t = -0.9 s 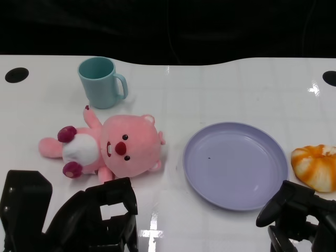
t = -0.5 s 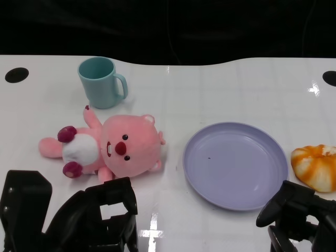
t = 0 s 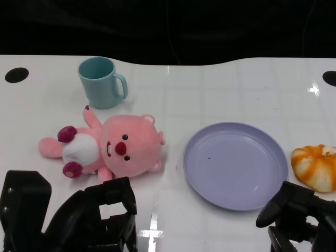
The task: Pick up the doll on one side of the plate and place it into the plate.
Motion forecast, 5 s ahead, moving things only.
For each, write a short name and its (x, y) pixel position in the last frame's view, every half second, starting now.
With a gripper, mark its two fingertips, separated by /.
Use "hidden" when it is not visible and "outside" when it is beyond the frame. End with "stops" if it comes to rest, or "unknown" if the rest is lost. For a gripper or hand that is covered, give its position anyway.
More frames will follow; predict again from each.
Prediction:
pink plush doll: (109, 147) (109, 147) (109, 147) (109, 147) (109, 147) (109, 147) (109, 147) (108, 143) (109, 144) (112, 145) (123, 143)
left gripper: (133, 215)/(135, 214) (137, 199)/(148, 187) (134, 184)/(143, 150) (124, 173)/(130, 117) (106, 167)/(114, 101) (96, 167)/(100, 106) (95, 169)/(103, 113) (92, 166)/(98, 129) (94, 168)/(100, 131) (98, 170)/(103, 131) (110, 168)/(116, 124)
right gripper: (270, 227)/(258, 226) (268, 224)/(255, 222) (267, 222)/(254, 221) (267, 222)/(253, 221) (266, 223)/(253, 221) (266, 224)/(253, 223) stops

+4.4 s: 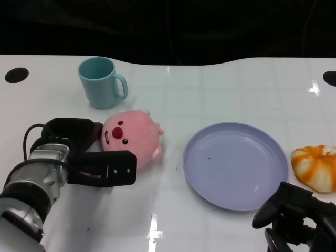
pink plush doll: (109, 145) (121, 143) (132, 141) (144, 139) (197, 133) (234, 142) (239, 157) (237, 160) stops
left gripper: (96, 170)/(101, 133) (107, 169)/(113, 126) (119, 167)/(125, 119) (131, 165)/(138, 112) (182, 159)/(188, 104) (218, 164)/(223, 119) (222, 172)/(234, 122) (218, 168)/(230, 111) (214, 163)/(225, 99) (204, 158)/(213, 92) (170, 160)/(186, 134)
right gripper: (267, 229)/(254, 227) (266, 228)/(253, 225) (265, 226)/(252, 224) (264, 225)/(251, 223) (259, 228)/(245, 226) (255, 230)/(241, 228) (254, 230)/(241, 228) (257, 230)/(244, 227) (259, 229)/(246, 227) stops

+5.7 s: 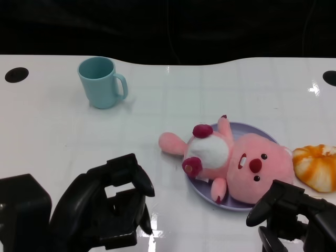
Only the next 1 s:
left gripper: (143, 196)/(153, 196) (139, 212)/(144, 211) (135, 214)/(140, 212)

